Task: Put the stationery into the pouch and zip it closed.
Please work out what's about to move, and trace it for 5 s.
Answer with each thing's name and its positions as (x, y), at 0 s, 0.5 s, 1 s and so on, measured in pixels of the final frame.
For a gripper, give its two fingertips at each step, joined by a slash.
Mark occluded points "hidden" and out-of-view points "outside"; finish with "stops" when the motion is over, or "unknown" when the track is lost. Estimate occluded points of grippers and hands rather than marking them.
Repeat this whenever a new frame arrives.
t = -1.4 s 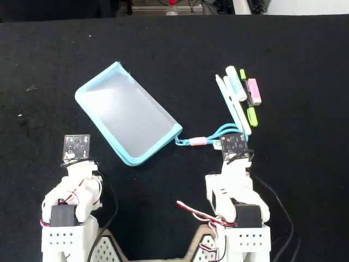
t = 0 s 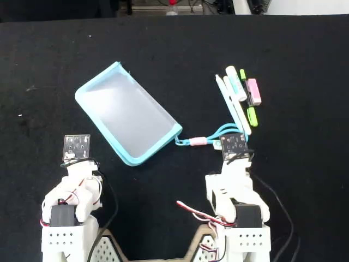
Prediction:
left gripper: (80, 159)/(84, 159) (80, 159)/(84, 159) (79, 156)/(83, 156) (78, 146)/(82, 146) (78, 131)/(82, 132) (79, 117)/(82, 118) (70, 98)/(74, 98) (68, 110)/(72, 110) (69, 123)/(85, 120) (69, 127)/(93, 122) (64, 126)/(90, 119)
right gripper: (224, 154)/(228, 154) (224, 154)/(228, 154) (224, 154)/(228, 154) (224, 154)/(228, 154) (224, 154)/(228, 154) (224, 154)/(228, 154) (224, 154)/(228, 154) (218, 150)/(229, 147) (210, 133)/(224, 129) (205, 127)/(218, 121) (200, 132)/(215, 124)

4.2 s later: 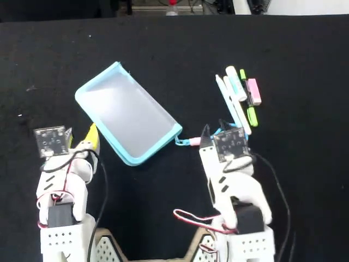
blue-trimmed mesh zipper pouch: (128, 114) (128, 114) (128, 114) (128, 114) (128, 114) (139, 121) (143, 123) (143, 123) (143, 123) (143, 123) (137, 119)
left gripper: (71, 128)/(94, 123) (67, 126)/(91, 121) (62, 125)/(88, 118) (62, 125)/(88, 118) (62, 125)/(88, 118) (62, 125)/(88, 118) (62, 125)/(88, 118) (62, 125)/(88, 118) (62, 125)/(88, 118) (62, 125)/(88, 118) (74, 124)/(100, 119)
right gripper: (207, 124)/(220, 119) (203, 129)/(217, 122) (198, 134)/(213, 126) (191, 152)/(201, 136) (190, 151)/(197, 136) (198, 161)/(206, 147) (196, 168)/(205, 155) (193, 168)/(201, 157) (196, 164)/(202, 157) (198, 160)/(202, 157) (175, 143)/(178, 140)

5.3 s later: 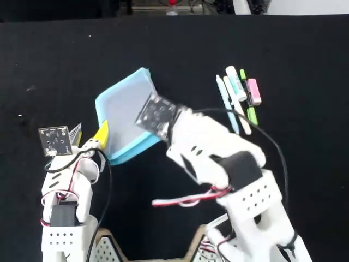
blue-trimmed mesh zipper pouch: (133, 116) (120, 107) (104, 103) (103, 106) (103, 113) (103, 121) (114, 125) (106, 119) (103, 123) (103, 126) (106, 122)
left gripper: (81, 123)/(106, 120) (101, 127)/(126, 128) (104, 128)/(127, 130) (86, 132)/(112, 130) (66, 133)/(95, 129) (52, 136)/(83, 131) (61, 135)/(91, 131) (89, 134)/(115, 138) (95, 142)/(121, 149) (90, 146)/(117, 154) (67, 136)/(97, 138)
right gripper: (160, 133)/(163, 129) (139, 123)/(142, 120) (122, 111)/(125, 108) (122, 121)/(125, 117) (113, 132)/(115, 128) (104, 150)/(106, 146) (116, 126)/(119, 122) (105, 106)/(109, 101) (102, 116)/(104, 112) (102, 131)/(104, 126) (104, 133)/(106, 128)

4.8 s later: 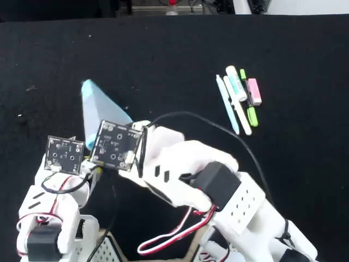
blue-trimmed mesh zipper pouch: (106, 121) (106, 123) (107, 125) (109, 124) (110, 122) (112, 123) (115, 125) (113, 127) (110, 128) (113, 126) (116, 124)
left gripper: (75, 137)/(105, 140) (53, 136)/(86, 136) (49, 141)/(85, 142) (67, 143)/(103, 150) (71, 134)/(105, 141) (72, 134)/(107, 141) (73, 134)/(108, 142) (67, 135)/(102, 142) (58, 137)/(93, 142) (55, 137)/(89, 142) (53, 138)/(86, 143)
right gripper: (103, 133)/(105, 128) (106, 133)/(108, 129) (112, 139)/(114, 134) (117, 142)/(119, 138) (118, 143)/(120, 138) (122, 147)/(124, 142) (124, 148)/(126, 144) (119, 143)/(121, 138) (112, 139)/(115, 132) (113, 156)/(119, 139) (113, 172)/(123, 146)

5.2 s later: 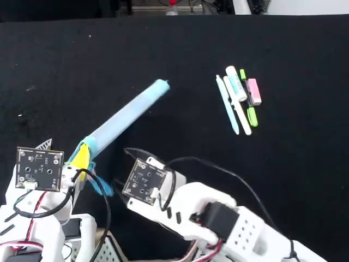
blue-trimmed mesh zipper pouch: (117, 123) (117, 123) (117, 123) (117, 123) (119, 124) (124, 123) (133, 120) (120, 111) stops
left gripper: (52, 139)/(85, 143) (52, 139)/(85, 143) (52, 139)/(85, 143) (52, 139)/(85, 143) (52, 139)/(86, 143) (54, 139)/(87, 142) (59, 140)/(89, 141) (70, 130)/(97, 133) (79, 134)/(104, 141) (89, 138)/(112, 148) (98, 142)/(119, 156)
right gripper: (113, 179)/(124, 149) (100, 183)/(112, 155) (86, 186)/(99, 161) (84, 186)/(95, 160) (84, 181)/(92, 160) (95, 174)/(101, 162) (113, 166)/(117, 161) (122, 160)/(125, 156) (124, 158)/(127, 154) (126, 155)/(129, 151) (128, 153)/(130, 149)

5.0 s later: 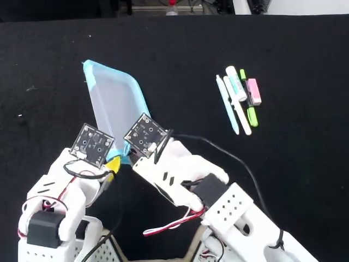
blue-trimmed mesh zipper pouch: (118, 112) (118, 111) (118, 109) (114, 106) (107, 108) (106, 108) (106, 108) (105, 106) (115, 110) (124, 114) (125, 112)
left gripper: (98, 142)/(119, 156) (99, 141)/(119, 155) (99, 140)/(119, 154) (88, 137)/(96, 141) (70, 132)/(76, 133) (69, 132)/(75, 133) (69, 132)/(75, 133) (69, 132)/(74, 132) (70, 131)/(76, 131) (70, 131)/(80, 130) (67, 129)/(88, 127)
right gripper: (128, 153)/(130, 149) (128, 153)/(130, 149) (128, 153)/(130, 149) (131, 148)/(134, 144) (150, 131)/(154, 127) (126, 148)/(135, 134) (115, 144)/(131, 121) (118, 144)/(129, 130) (123, 144)/(131, 133) (126, 145)/(133, 135) (128, 145)/(134, 135)

